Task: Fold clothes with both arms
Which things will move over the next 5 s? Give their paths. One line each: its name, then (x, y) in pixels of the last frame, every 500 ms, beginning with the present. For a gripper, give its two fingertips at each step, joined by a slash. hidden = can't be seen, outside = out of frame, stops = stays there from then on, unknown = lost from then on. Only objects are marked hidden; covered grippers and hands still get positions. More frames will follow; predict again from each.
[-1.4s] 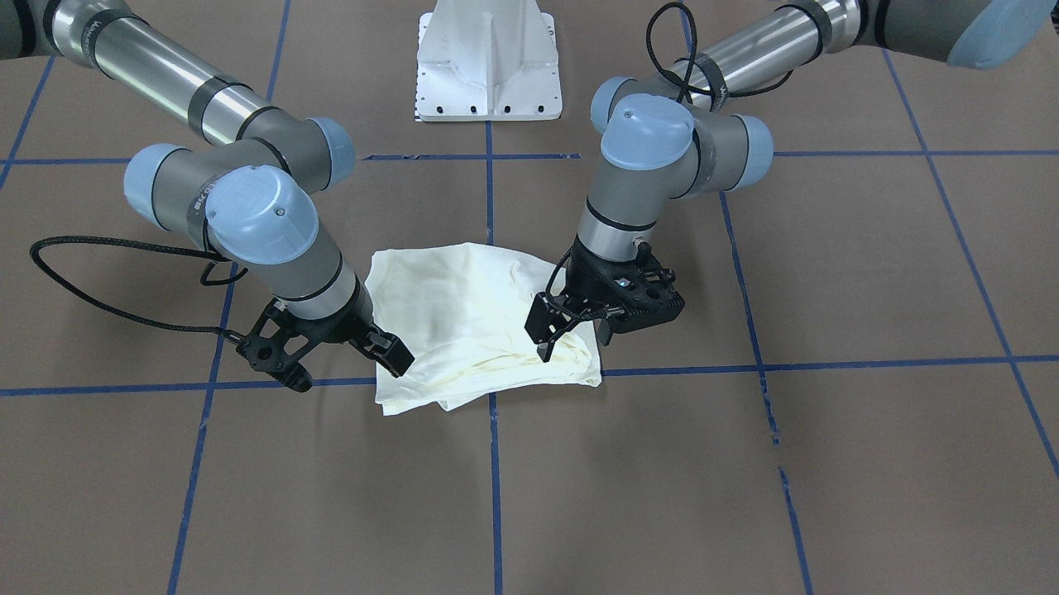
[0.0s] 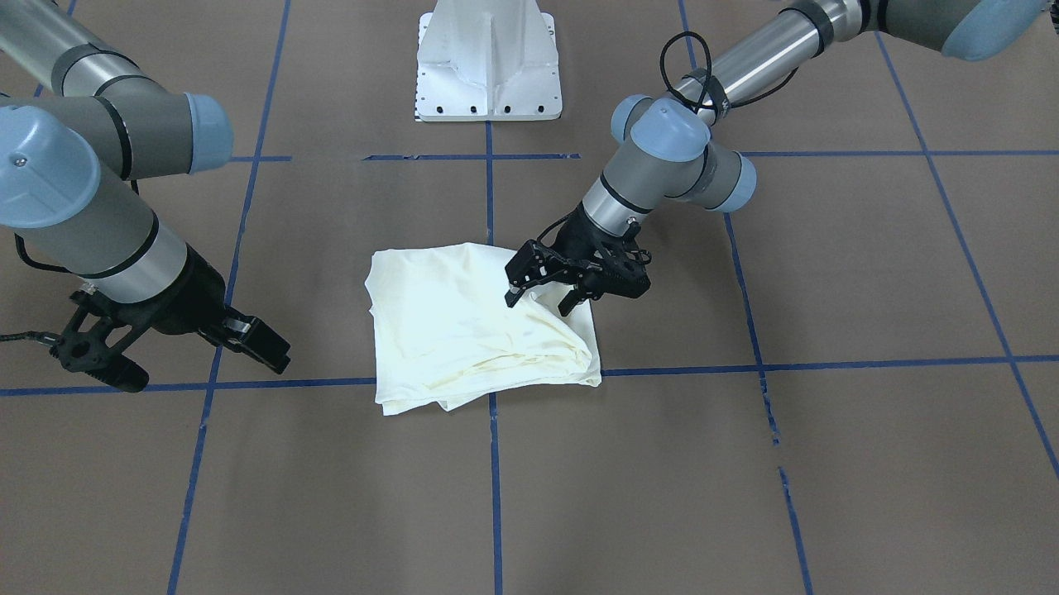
robot's left gripper: (558, 312)/(509, 303) (543, 311)/(496, 298) (540, 288)/(495, 269) (556, 258)/(513, 235) (542, 240)/(499, 216) (557, 261)/(513, 237) (553, 274)/(509, 249) (540, 269)/(498, 242) (529, 234)/(489, 208) (543, 185)/(507, 157) (625, 216)/(588, 187)
robot's right gripper: (283, 365)/(226, 340) (272, 364)/(214, 338) (269, 365)/(211, 339) (268, 366)/(210, 339) (264, 368)/(207, 341) (262, 370)/(204, 344) (258, 371)/(200, 345) (247, 375)/(188, 348) (236, 377)/(176, 351) (230, 379)/(168, 354) (200, 368)/(133, 351)

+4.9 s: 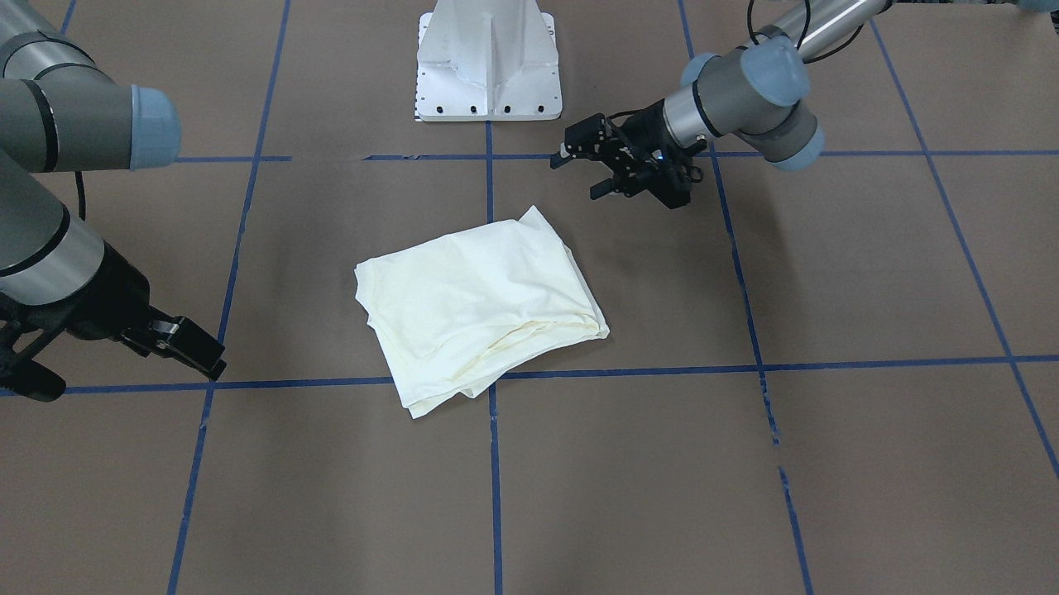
robot's left gripper: (588, 194)/(551, 165) (799, 298)/(749, 273) outside/(1026, 324) outside outside outside stops
robot's right gripper: (219, 372)/(155, 351) (108, 365)/(30, 361) outside outside outside outside outside outside outside stops

